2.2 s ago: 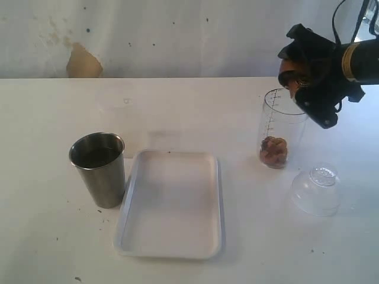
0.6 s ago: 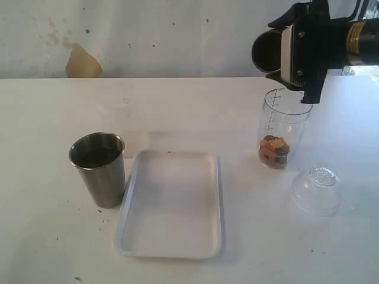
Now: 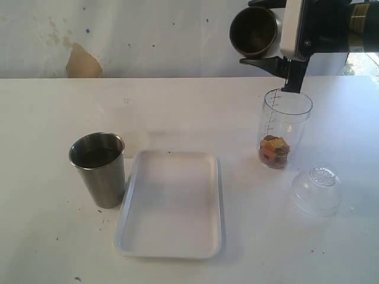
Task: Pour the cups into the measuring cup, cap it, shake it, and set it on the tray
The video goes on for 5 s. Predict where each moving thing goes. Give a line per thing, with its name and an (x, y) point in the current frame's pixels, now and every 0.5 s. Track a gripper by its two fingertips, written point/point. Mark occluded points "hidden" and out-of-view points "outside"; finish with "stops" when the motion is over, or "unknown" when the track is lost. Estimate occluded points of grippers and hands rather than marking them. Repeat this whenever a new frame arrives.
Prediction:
brown wooden cup: (257, 33) hidden (345, 97) (312, 119) (288, 120) (284, 121) (281, 122) stops
clear measuring cup: (284, 128) (284, 128) (284, 128) (275, 128) (259, 129) (250, 132) (241, 136) stops
robot's right gripper: (242, 59)/(249, 8) (336, 21)/(374, 7) (320, 107)/(349, 102) (290, 123)/(314, 113) (257, 128)/(277, 113) (256, 128)/(274, 111) (264, 121)/(287, 108) (263, 114)/(290, 98) (307, 8)/(314, 5) outside outside

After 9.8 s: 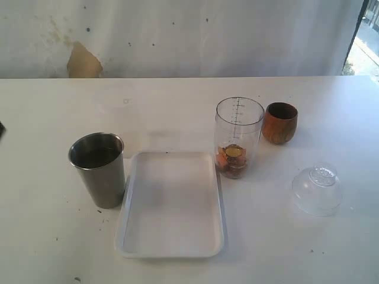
stainless steel cup: (100, 169) (100, 169) (100, 169) (100, 169) (100, 169) (100, 169) (100, 168) (101, 169) (112, 147) (130, 109) (174, 74)
robot's left gripper: outside (42, 163)/(80, 194) (56, 169)/(94, 204) (70, 166)/(105, 196) (83, 161)/(114, 190) (97, 149)/(125, 178) (100, 145)/(126, 175) (110, 155)/(127, 181) (104, 138)/(123, 164) (143, 93)/(161, 120) (182, 50)/(202, 74)

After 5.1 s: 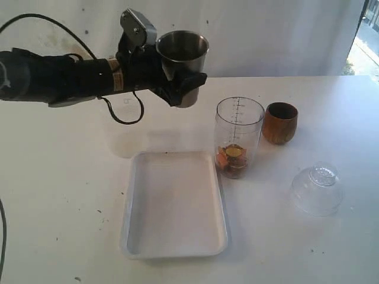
stainless steel cup: (182, 67) (202, 69) (208, 64) (223, 67) (224, 66) (226, 66) (227, 68) (228, 69) (228, 70) (228, 68) (225, 63)
robot's left gripper: (187, 55)/(207, 78) (204, 56)/(223, 78) (209, 50)/(227, 76) (221, 55)/(238, 84) (225, 52)/(237, 86) (227, 50)/(237, 86) (230, 49)/(234, 87) (231, 48)/(233, 87) (232, 48)/(233, 86) (233, 47)/(233, 86) (226, 50)/(240, 82)

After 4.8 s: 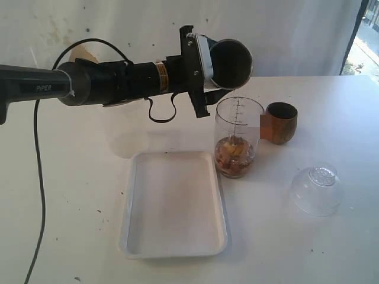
stainless steel cup: (227, 65) (220, 54) (189, 27) (113, 19) (62, 69) (36, 110) (45, 125) (49, 129) (51, 131) stops
robot's left gripper: (229, 48)/(237, 86) (215, 42)/(238, 65) (188, 16)/(214, 31) (107, 3)/(134, 22) (36, 65)/(69, 77) (33, 102)/(66, 111) (42, 115)/(74, 123) (45, 118)/(76, 125) (39, 114)/(81, 125) (24, 122)/(70, 133) outside

